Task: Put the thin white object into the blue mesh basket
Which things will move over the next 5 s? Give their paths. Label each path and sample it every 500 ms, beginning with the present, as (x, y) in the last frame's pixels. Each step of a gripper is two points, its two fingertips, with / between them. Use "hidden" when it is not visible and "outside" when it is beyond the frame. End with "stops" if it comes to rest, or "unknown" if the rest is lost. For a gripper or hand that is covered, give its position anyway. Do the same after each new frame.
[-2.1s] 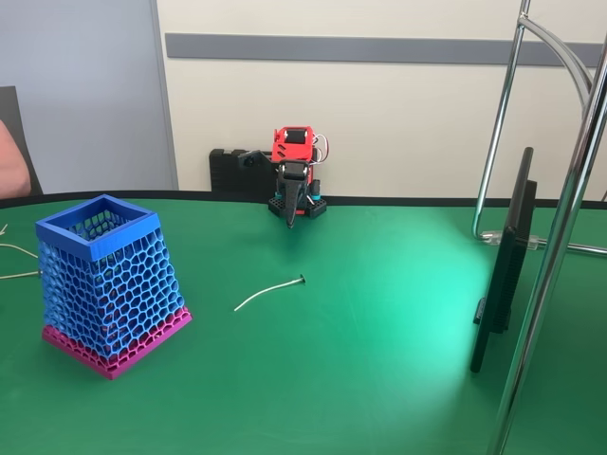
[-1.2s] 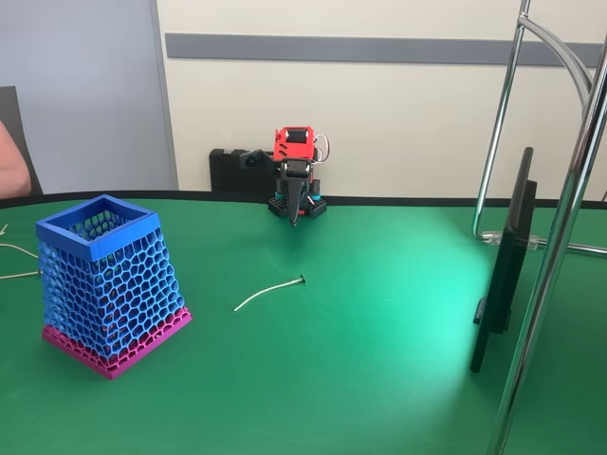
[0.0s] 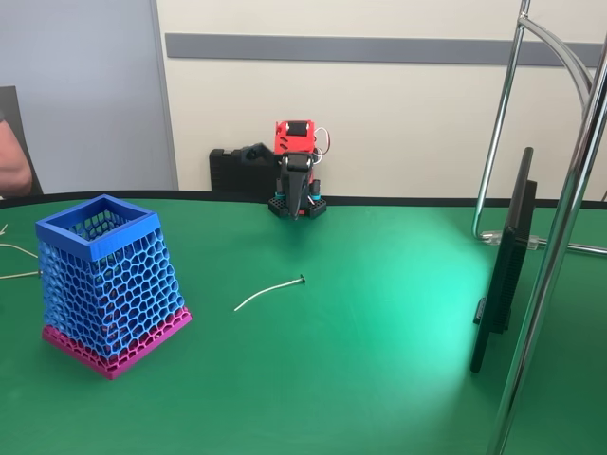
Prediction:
gripper: (295, 219)/(295, 219) (297, 203)/(297, 203) (293, 219)/(293, 219) (292, 246)/(292, 246) (285, 264)/(285, 264) (291, 270)/(291, 270) (291, 273)/(294, 274) (291, 278)/(297, 282) (296, 279)/(302, 285) (295, 282)/(301, 287) (295, 282)/(296, 283)

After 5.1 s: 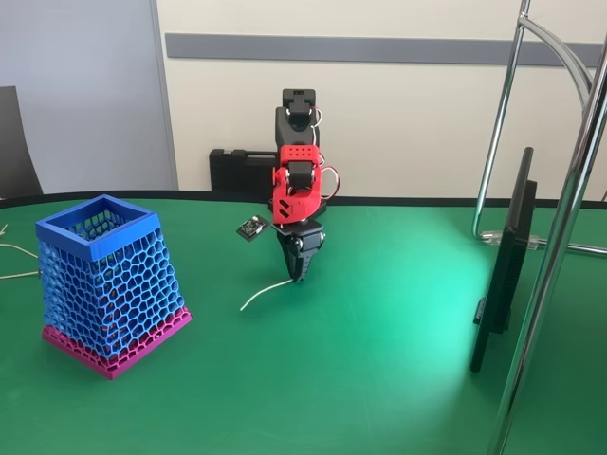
white candle wick with metal tab: (270, 289) (256, 244) (204, 191) (144, 189) (120, 200) (108, 203) (113, 201) (115, 202) (111, 272) (109, 320) (109, 320)
gripper: (295, 282)/(296, 283) (294, 252)/(295, 252) (246, 188)/(246, 187) (167, 186)/(166, 185) (132, 204)/(131, 203) (123, 193)/(122, 192) (120, 189)/(119, 188) (125, 191)/(124, 190) (92, 157)/(81, 147) (93, 120)/(80, 106) (233, 124)/(228, 106)

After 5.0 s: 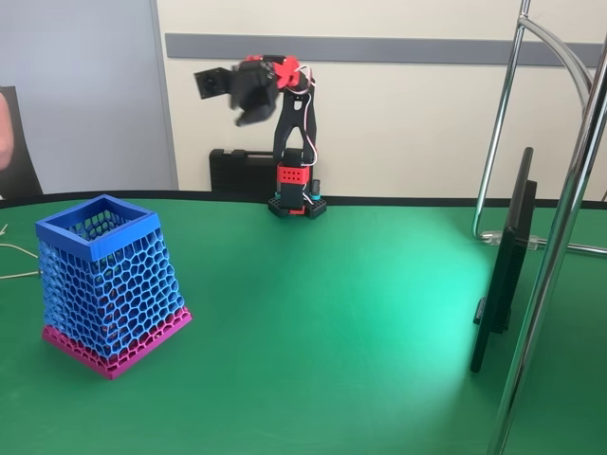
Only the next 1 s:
gripper: (233, 124)/(228, 106) (275, 165)/(276, 155) (283, 202)/(283, 199)

